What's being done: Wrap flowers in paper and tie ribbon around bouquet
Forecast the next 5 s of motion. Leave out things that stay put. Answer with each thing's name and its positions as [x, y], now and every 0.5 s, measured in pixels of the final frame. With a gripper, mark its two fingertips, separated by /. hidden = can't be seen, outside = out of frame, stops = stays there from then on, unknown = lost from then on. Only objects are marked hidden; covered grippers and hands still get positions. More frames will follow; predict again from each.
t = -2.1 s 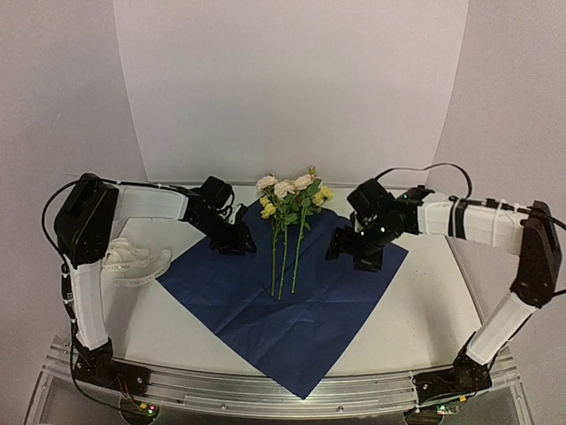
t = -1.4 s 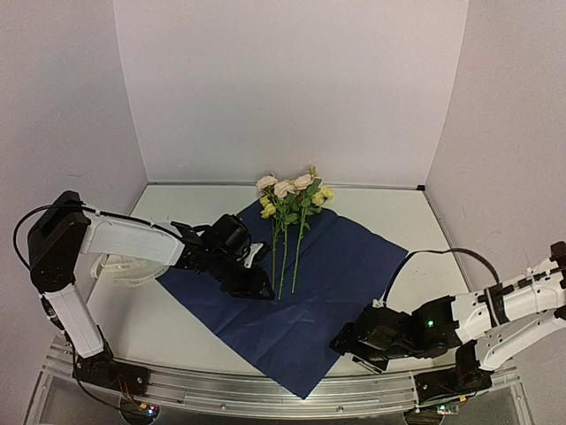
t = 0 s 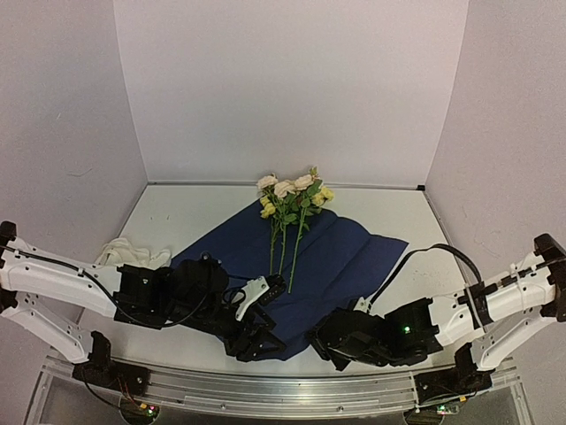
blue wrapping paper: [281, 277] [280, 278] [280, 278] [280, 277] [281, 273] [281, 265] stops
left gripper: [275, 325]/[286, 346] [277, 337]/[288, 366] [287, 344]/[294, 371] [294, 347]/[295, 359] [302, 323]/[300, 326] [303, 285]/[302, 287] [302, 273]/[300, 276] [302, 266]/[300, 270] [302, 262]/[300, 266] [300, 260]/[298, 264] [283, 268]/[279, 274]
right gripper: [307, 336]/[312, 344] [311, 336]/[316, 344] [312, 336]/[317, 344] [312, 335]/[317, 344] [334, 299]/[343, 314] [350, 270]/[361, 294] [322, 270]/[335, 282] [304, 260]/[322, 267] [304, 259]/[315, 265] [307, 261]/[311, 265] [308, 257]/[312, 261]

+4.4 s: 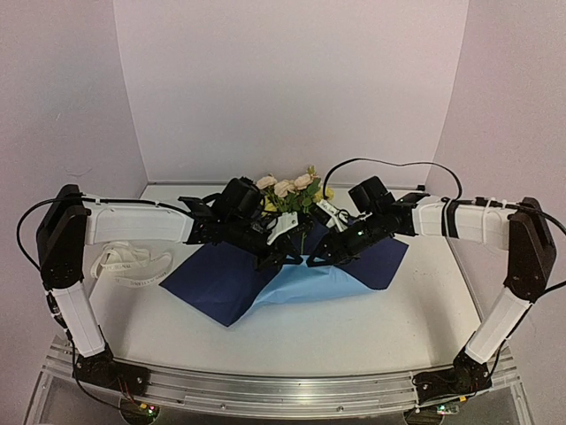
left gripper: [302, 259]/[301, 263] [285, 267]/[281, 272] [268, 274]/[262, 282] [249, 283]/[239, 295] [236, 284]/[228, 296] [221, 270]/[212, 279] [222, 246]/[217, 248] [249, 256]/[246, 258] [242, 280]/[239, 283] [238, 290]/[235, 292] [239, 289]/[236, 292]
right gripper: [307, 261]/[310, 266] [308, 258]/[311, 262] [310, 254]/[312, 258] [314, 248]/[316, 252] [311, 242]/[314, 246] [307, 237]/[311, 241] [304, 239]/[307, 243] [301, 236]/[306, 239] [300, 236]/[313, 232] [340, 246]/[366, 247] [355, 281]/[376, 289]

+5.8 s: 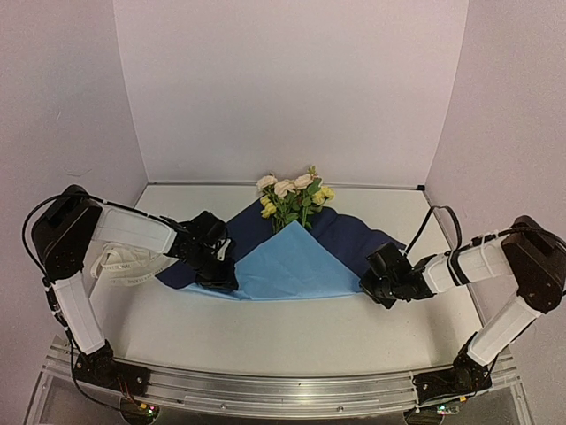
left gripper: [238, 288]/[235, 290] [226, 294]/[223, 297] [219, 297]/[216, 299] [215, 295]/[212, 298] [218, 289]/[215, 292] [246, 282]/[243, 285] [275, 270]/[273, 273] [286, 267]/[283, 269] [292, 267]/[289, 269] [298, 267]/[296, 269] [307, 268]/[304, 271]
right gripper: [359, 284]/[364, 291] [360, 282]/[364, 289] [361, 281]/[365, 288] [363, 282]/[367, 288] [365, 279]/[377, 289] [369, 282]/[385, 296] [371, 283]/[383, 297] [376, 287]/[382, 296] stops

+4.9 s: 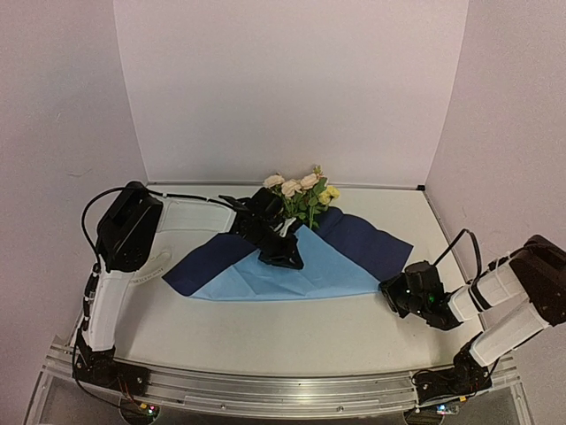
blue wrapping paper: [287, 259] [288, 259] [284, 256] [281, 257] [278, 257] [275, 258] [273, 258] [269, 259] [264, 260] stops
left gripper: [303, 267]/[301, 269] [311, 277]/[309, 280] [312, 277]/[310, 280] [318, 283]/[315, 286] [323, 289]/[320, 292] [320, 294]/[316, 297] [281, 296]/[278, 298] [259, 294]/[257, 297] [261, 287]/[258, 290] [269, 220]/[256, 229] [276, 228]/[272, 239]
right gripper: [379, 285]/[382, 290] [382, 282]/[385, 287] [374, 267]/[376, 274] [367, 264]/[369, 272] [360, 261]/[363, 270] [353, 259]/[356, 268] [345, 256]/[348, 265] [324, 256]/[327, 262] [289, 260]/[292, 264] [282, 265]/[285, 268] [281, 266]/[284, 269]

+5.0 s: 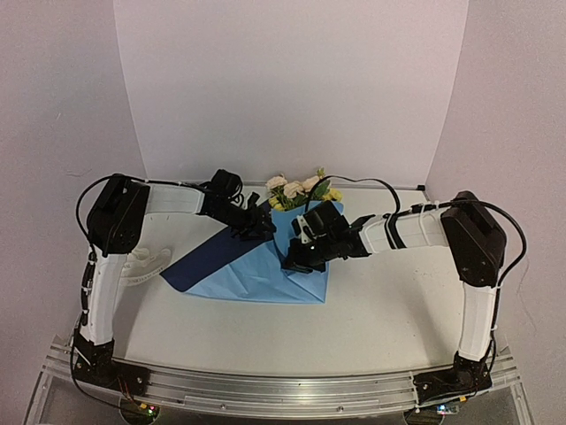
blue wrapping paper: [264, 259] [264, 263] [264, 268] [264, 273] stops
left gripper: [276, 228]/[272, 239] [276, 234]/[273, 242] [275, 240]/[273, 245] [275, 245]/[273, 248] [274, 247]/[273, 249] [274, 248]/[272, 251] [273, 249]/[271, 252] [273, 250]/[271, 252] [272, 250]/[271, 253] [272, 227]/[268, 231] [290, 264]/[287, 267]
right gripper: [281, 266]/[284, 269] [281, 269]/[286, 273] [281, 272]/[288, 276] [280, 274]/[290, 280] [292, 264]/[302, 271] [304, 253]/[313, 263] [310, 251]/[319, 261] [308, 256]/[318, 268] [307, 262]/[317, 274] [306, 272]/[318, 282] [324, 252]/[339, 264]

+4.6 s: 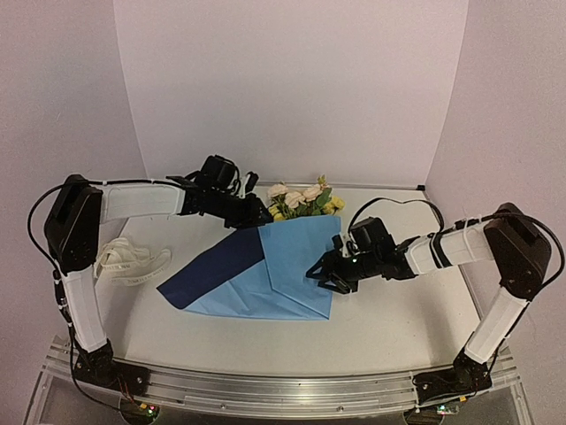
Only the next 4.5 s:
left gripper: [272, 219]/[267, 223] [294, 277]/[292, 280] [289, 289]/[287, 291] [288, 290]/[285, 292] [285, 294]/[282, 297] stops
right gripper: [306, 274]/[318, 284] [329, 246]/[344, 258] [333, 240]/[344, 251] [332, 239]/[341, 247] [333, 238]/[339, 243] [333, 236]/[344, 245] [315, 247]/[325, 257] [319, 250]/[325, 261] [327, 252]/[333, 264] [323, 261]/[329, 275]

